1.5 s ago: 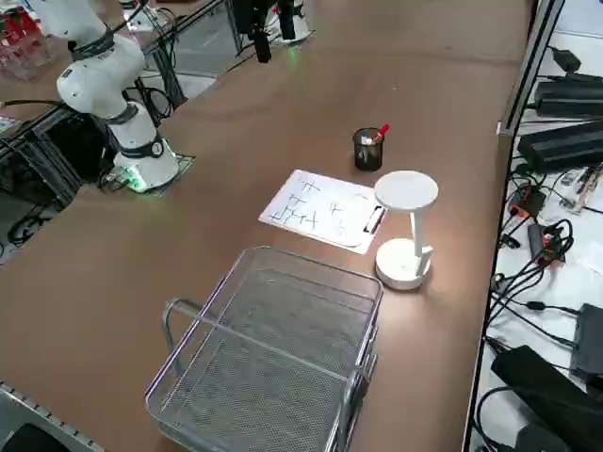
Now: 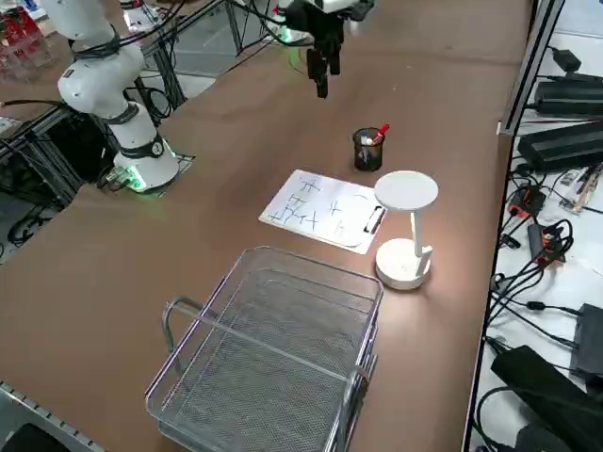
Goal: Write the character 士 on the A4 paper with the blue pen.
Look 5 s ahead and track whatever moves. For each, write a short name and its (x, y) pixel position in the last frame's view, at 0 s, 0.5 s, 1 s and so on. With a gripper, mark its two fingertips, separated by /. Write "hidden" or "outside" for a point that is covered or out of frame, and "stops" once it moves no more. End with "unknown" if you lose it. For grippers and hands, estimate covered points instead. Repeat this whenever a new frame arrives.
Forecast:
gripper: (322, 97)/(335, 75) (340, 113)/(349, 92) (350, 130)/(356, 110) (358, 140)/(364, 122) (358, 144)/(364, 127) (358, 148)/(363, 132) (358, 149)/(363, 134) (360, 150)/(364, 136) stops

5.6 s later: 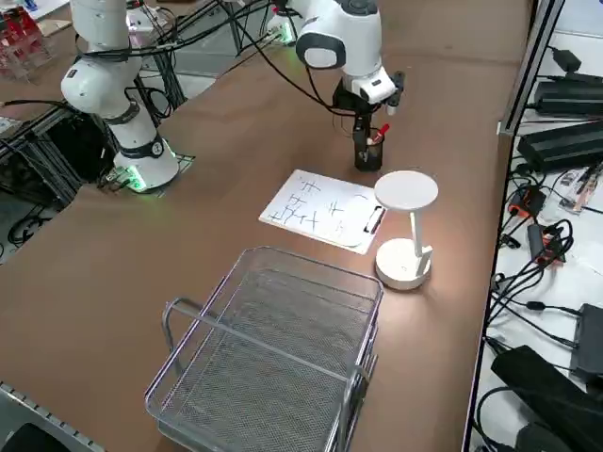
blue pen with white barrel: (366, 152) (366, 152) (366, 152) (366, 152) (366, 152) (365, 151) (364, 151) (365, 148) (367, 144) (367, 130) (367, 116)
gripper: (363, 150)/(367, 138) (364, 150)/(367, 138) (363, 150)/(366, 139) (362, 150)/(365, 139) (362, 150)/(365, 139) (362, 150)/(365, 140) (363, 148)/(365, 142) (364, 147)/(366, 141) (367, 142)/(369, 137) (369, 128)/(371, 123) (368, 109)/(369, 103)

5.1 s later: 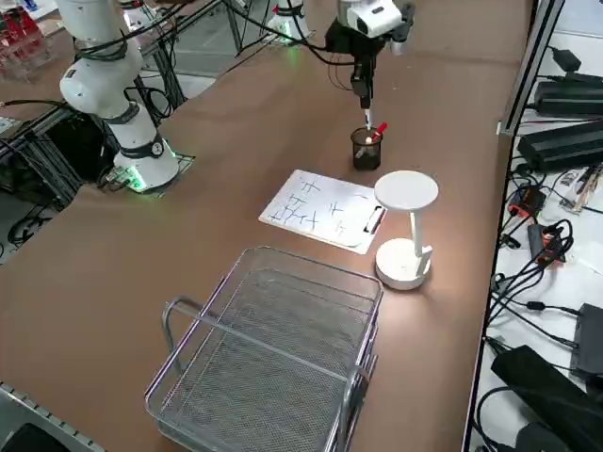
blue pen with white barrel: (367, 112) (345, 138) (322, 159) (300, 165) (285, 166) (279, 171) (275, 177) (271, 184) (271, 187) stops
gripper: (365, 106)/(367, 100) (346, 126)/(349, 120) (323, 156)/(325, 151) (295, 163)/(298, 158) (283, 158)/(286, 154) (271, 169)/(276, 165) (271, 178)/(276, 174) (267, 183)/(271, 179) stops

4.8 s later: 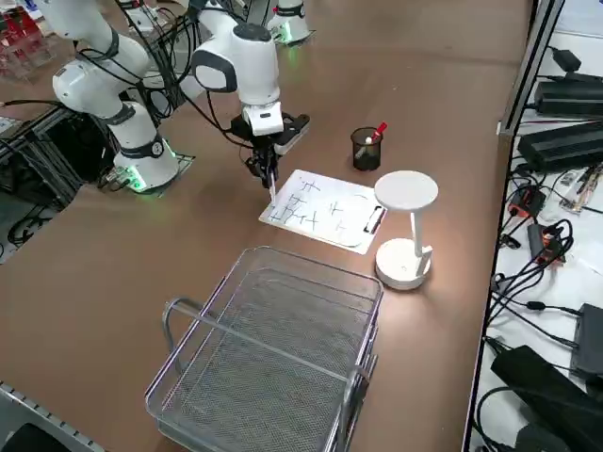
gripper: (268, 186)/(273, 182) (269, 186)/(273, 182) (269, 185)/(273, 181) (269, 185)/(273, 181) (270, 185)/(274, 181) (271, 184)/(275, 180) (275, 180)/(280, 176) (277, 179)/(281, 175) (278, 175)/(282, 171) (277, 176)/(281, 172) (272, 183)/(276, 179)

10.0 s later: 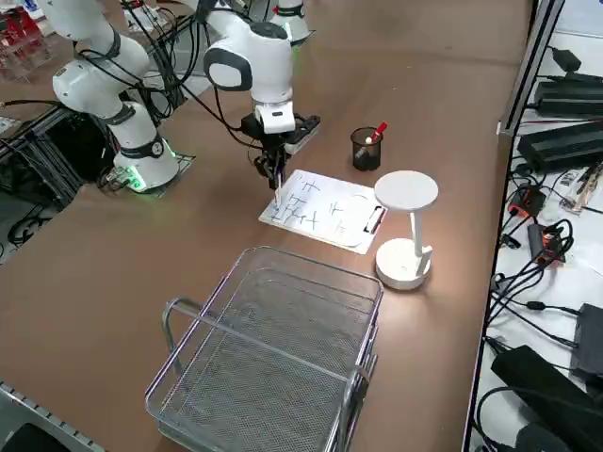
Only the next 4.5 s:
blue pen with white barrel: (279, 192) (280, 191) (281, 191) (282, 191) (284, 189) (288, 187) (291, 184) (294, 181) (291, 181) (287, 183)
gripper: (275, 187)/(279, 183) (276, 187)/(281, 183) (277, 186)/(282, 182) (277, 186)/(282, 182) (280, 184)/(284, 181) (283, 183)/(288, 179) (287, 180)/(292, 176) (291, 177)/(295, 173) (291, 173)/(295, 169) (284, 180)/(288, 176)

